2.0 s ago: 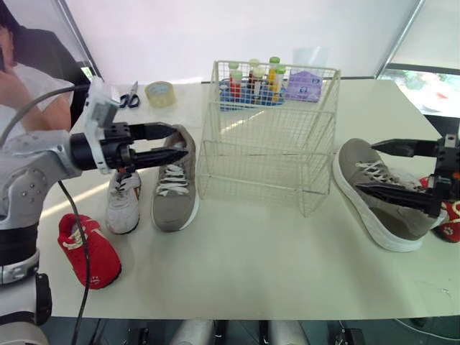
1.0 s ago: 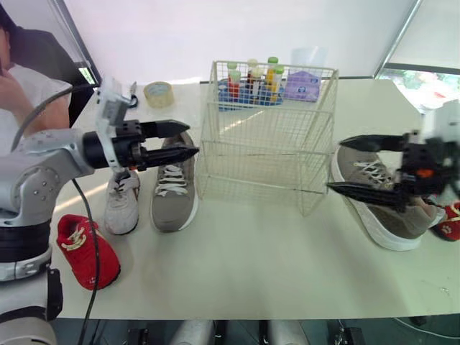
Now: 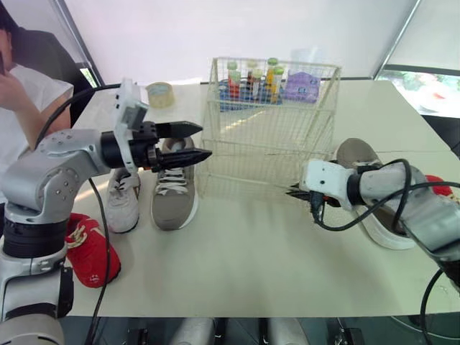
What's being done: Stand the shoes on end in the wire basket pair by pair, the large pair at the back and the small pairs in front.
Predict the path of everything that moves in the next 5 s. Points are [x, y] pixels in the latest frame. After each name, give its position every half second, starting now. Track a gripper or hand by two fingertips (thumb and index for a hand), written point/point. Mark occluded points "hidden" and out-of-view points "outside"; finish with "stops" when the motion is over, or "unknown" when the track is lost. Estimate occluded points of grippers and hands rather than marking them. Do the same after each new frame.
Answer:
large grey sneaker: [382, 196] [382, 196] [382, 196] [382, 196] [382, 196] [382, 196] [382, 196] [382, 196] [382, 196] [382, 189] [380, 154]
left gripper: [203, 128]/[213, 152] [201, 126]/[211, 149] [201, 125]/[212, 148] [202, 124]/[213, 148] [203, 123]/[214, 147] [203, 123]/[214, 147] [205, 123]/[215, 146] [215, 133]/[222, 158] [223, 136]/[229, 162] [222, 133]/[229, 158] [222, 117]/[229, 142]
right gripper: [289, 186]/[285, 193] [296, 185]/[293, 192] [294, 184]/[291, 191] [292, 184]/[288, 192] [291, 186]/[288, 194] [288, 187]/[286, 202] [310, 131]/[301, 171] [412, 156]/[379, 180] [426, 208]/[397, 221] [414, 203]/[397, 212] [420, 172]/[408, 175]
human hand: [4, 70]/[0, 59] [5, 69]/[0, 59] [4, 69]/[0, 59] [4, 69]/[0, 59] [6, 69]/[0, 59] [6, 69]/[0, 59] [9, 68]/[0, 61] [16, 67]/[1, 65] stops

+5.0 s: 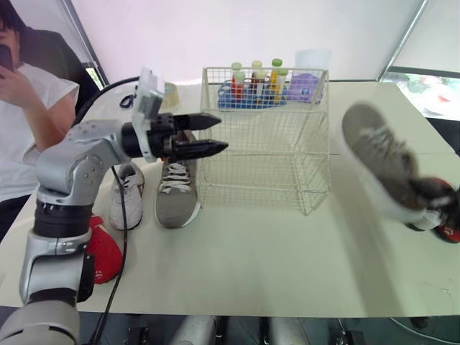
large grey sneaker: [382, 161] [339, 54] [298, 71] [271, 82] [264, 81] [265, 83] [276, 51] [288, 42] [289, 42] [293, 23] [299, 26]
small white shoe: [127, 197] [120, 200] stops
left gripper: [222, 120]/[229, 145] [217, 79]/[225, 98] [202, 61]/[212, 78] [199, 67]/[209, 84] [202, 79]/[211, 97] [201, 77]/[211, 94] [208, 61]/[218, 74] [216, 60]/[227, 72] [217, 66]/[230, 77] [207, 81]/[220, 93] [199, 93]/[213, 107]
right gripper: [420, 180]/[409, 183] [410, 57]/[389, 75] [364, 72]/[354, 89] [333, 80]/[331, 96] [325, 76]/[324, 92] [333, 57]/[323, 99] [360, 84]/[346, 108] [339, 53]/[325, 60] [316, 23]/[303, 26] outside outside
human hand: [14, 68]/[0, 66] [3, 70]/[0, 61] [2, 70]/[0, 61] [1, 70]/[0, 61] [1, 70]/[0, 61] [1, 70]/[0, 61] [0, 71]/[0, 62] stops

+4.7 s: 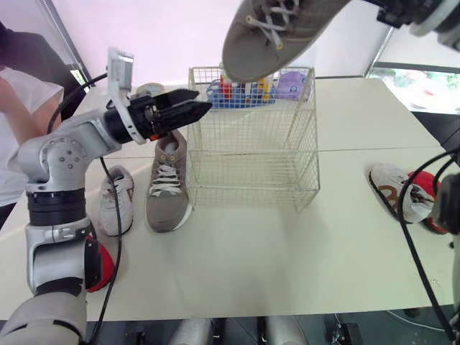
large grey sneaker: [298, 7] [299, 42] [295, 71] [288, 86] [286, 92] stops
large grey sneaker: [170, 180] [170, 180] [170, 180] [170, 180] [170, 180] [170, 180] [169, 137] [169, 67] [174, 15] [200, 36] [226, 57]
left gripper: [200, 93]/[213, 105] [199, 94]/[213, 108] [199, 95]/[214, 111] [191, 95]/[207, 112] [154, 96]/[172, 109] [154, 125]/[168, 128] outside outside outside outside [213, 1]/[226, 17]
right gripper: outside outside [308, 60]/[298, 89] [329, 49]/[318, 93] [312, 61]/[304, 122] [285, 79]/[279, 146] [283, 78]/[276, 144] [281, 75]/[274, 142] [280, 72]/[272, 140] [281, 74]/[272, 141] [283, 75]/[272, 142]

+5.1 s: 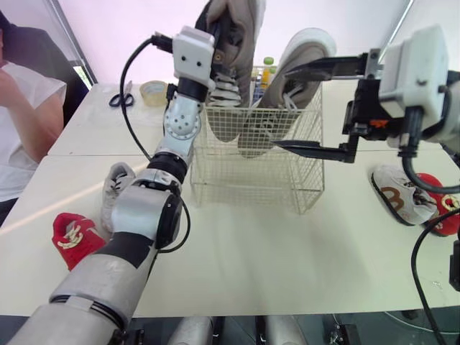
large grey sneaker: [288, 93] [288, 96] [289, 99] [289, 101] [292, 101] [295, 100] [295, 100] stops
large grey sneaker: [231, 61] [235, 73] [239, 86] [244, 95] [245, 94] [247, 93] [247, 93] [247, 93] [247, 93] [247, 93] [246, 88]
small white shoe: [403, 194] [403, 196] [404, 199] [404, 201] [406, 201] [408, 202] [408, 202] [408, 202] [405, 182] [413, 127] [395, 20]
left gripper: [213, 1]/[226, 17] [208, 31]/[229, 47] [204, 60]/[232, 76] [204, 86]/[236, 102] [219, 107]/[240, 130] [235, 129]/[244, 159] [239, 138]/[246, 170] [240, 136]/[249, 169] [239, 129]/[250, 161] [236, 121]/[248, 153] [232, 94]/[241, 114]
right gripper: [283, 75]/[272, 142] [283, 74]/[272, 141] [283, 72]/[271, 140] [291, 78]/[278, 143] [356, 128]/[337, 166] [422, 179]/[396, 190] [432, 199]/[408, 207] [421, 202]/[399, 214] [420, 188]/[402, 196] [430, 142]/[414, 147] [431, 25]/[412, 40]
human hand: [0, 70]/[0, 63] [5, 72]/[0, 67] [10, 74]/[0, 70] [14, 75]/[0, 72] [15, 74]/[0, 70] [16, 73]/[1, 69] [18, 71]/[2, 67] [18, 71]/[2, 67] [16, 72]/[1, 68] [17, 70]/[1, 67] [8, 70]/[0, 65]

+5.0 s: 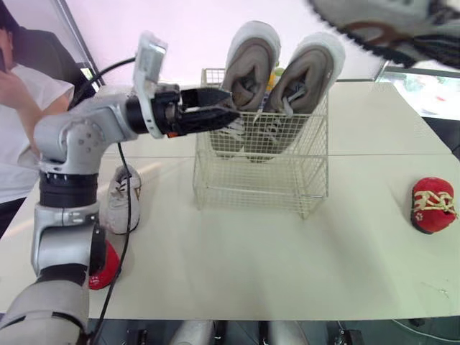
small white shoe: [395, 20] [264, 101] [264, 102] [271, 81] [278, 60] [284, 46] [286, 56] [302, 103] [292, 133] [284, 139] [278, 142]
left gripper: [232, 94]/[241, 114] [224, 78]/[236, 97] [226, 85]/[236, 97] [229, 72]/[240, 81] [232, 59]/[244, 65] [233, 55]/[246, 60] [228, 87]/[241, 100] [214, 100]/[228, 119] [215, 101]/[230, 120] [217, 102]/[233, 121] [219, 103]/[235, 123]
right gripper: [431, 25]/[412, 40] [305, 97]/[299, 120] [303, 93]/[302, 117] [308, 66]/[303, 80] [313, 38]/[303, 44] [315, 18]/[304, 18] [311, 30]/[301, 37] [316, 84]/[310, 100] [305, 114]/[299, 130] [306, 109]/[298, 135] [310, 97]/[301, 136]

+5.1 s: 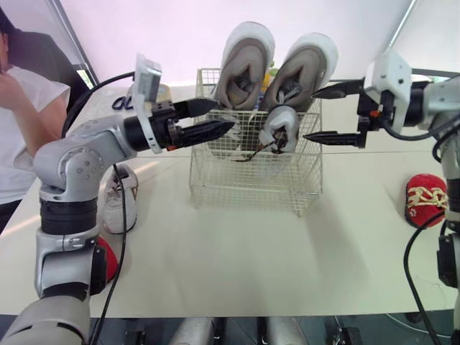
large grey sneaker: [291, 96] [291, 96] [291, 96] [291, 96] [291, 96] [291, 96] [291, 96] [298, 97] stops
small white shoe: [120, 200] [120, 200] [120, 200] [120, 199] [123, 189] [157, 104] [209, 74] [228, 117] [231, 139] stops
left gripper: [219, 103]/[235, 123] [142, 130]/[166, 141] [90, 159]/[117, 162] [111, 169]/[124, 170] [122, 166]/[128, 164] [142, 65]/[149, 66] [191, 28]/[203, 37] [221, 78]/[231, 100] [217, 102]/[238, 131] [199, 113]/[225, 141] [179, 129]/[201, 154]
right gripper: [311, 95]/[302, 137] [287, 123]/[289, 172] [271, 142]/[280, 195] [273, 138]/[281, 191] [274, 134]/[281, 188] [275, 131]/[281, 183] [280, 128]/[283, 181] [284, 127]/[284, 180] [285, 127]/[285, 180] [305, 117]/[298, 169] [337, 101]/[321, 149]
human hand: [2, 73]/[0, 64] [2, 73]/[0, 64] [2, 73]/[0, 64] [3, 72]/[0, 63] [3, 70]/[0, 62] [1, 71]/[0, 63] [2, 72]/[0, 63] [11, 68]/[1, 63] [16, 67]/[1, 64] stops

